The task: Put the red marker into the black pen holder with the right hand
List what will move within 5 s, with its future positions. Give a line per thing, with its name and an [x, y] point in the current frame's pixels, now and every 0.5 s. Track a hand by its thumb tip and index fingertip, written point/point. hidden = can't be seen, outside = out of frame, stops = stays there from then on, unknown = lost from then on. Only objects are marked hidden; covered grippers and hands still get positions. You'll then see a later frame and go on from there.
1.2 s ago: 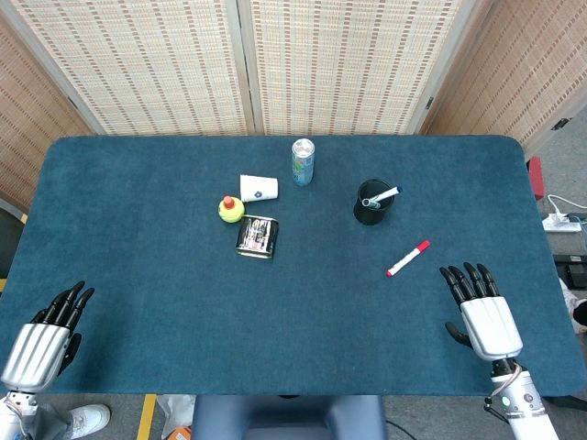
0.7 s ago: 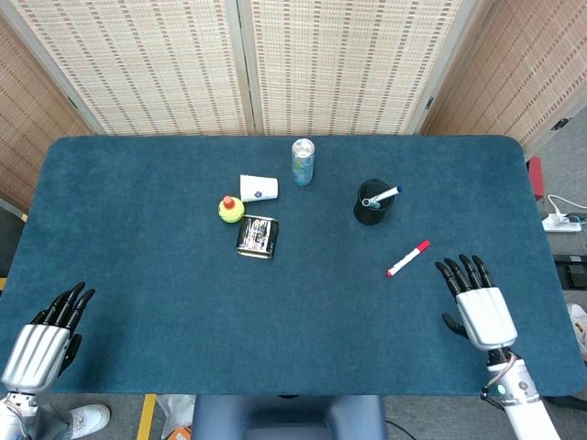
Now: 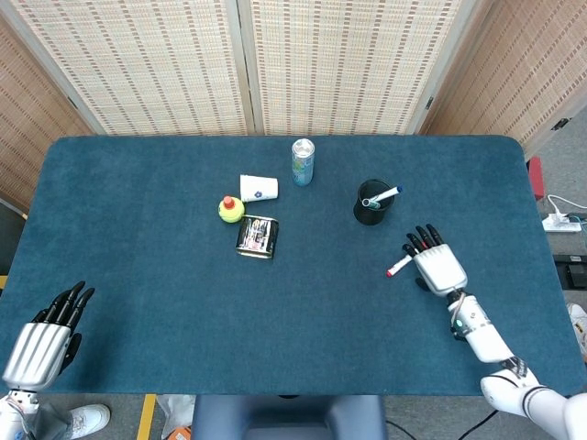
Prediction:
red marker: [408, 258] [408, 258] [413, 265] [411, 267] [395, 260] [386, 226] [376, 206] [365, 192] [369, 194] [376, 204] [375, 203]
left robot hand: [79, 334]/[94, 289] [79, 334]/[94, 288] [80, 334]/[94, 288] [80, 334]/[94, 288] [81, 334]/[95, 288] [79, 331]/[93, 285] [77, 327]/[90, 281] [74, 323]/[86, 277] [75, 320]/[88, 274] stops
right robot hand: [417, 280]/[405, 246] [410, 272]/[402, 247] [413, 273]/[406, 248] [411, 272]/[406, 248] [393, 266]/[394, 251] [384, 232]/[387, 218] [378, 215]/[377, 199] [372, 204]/[366, 186] [375, 205]/[369, 187] [382, 217]/[373, 189] [383, 224]/[374, 181]

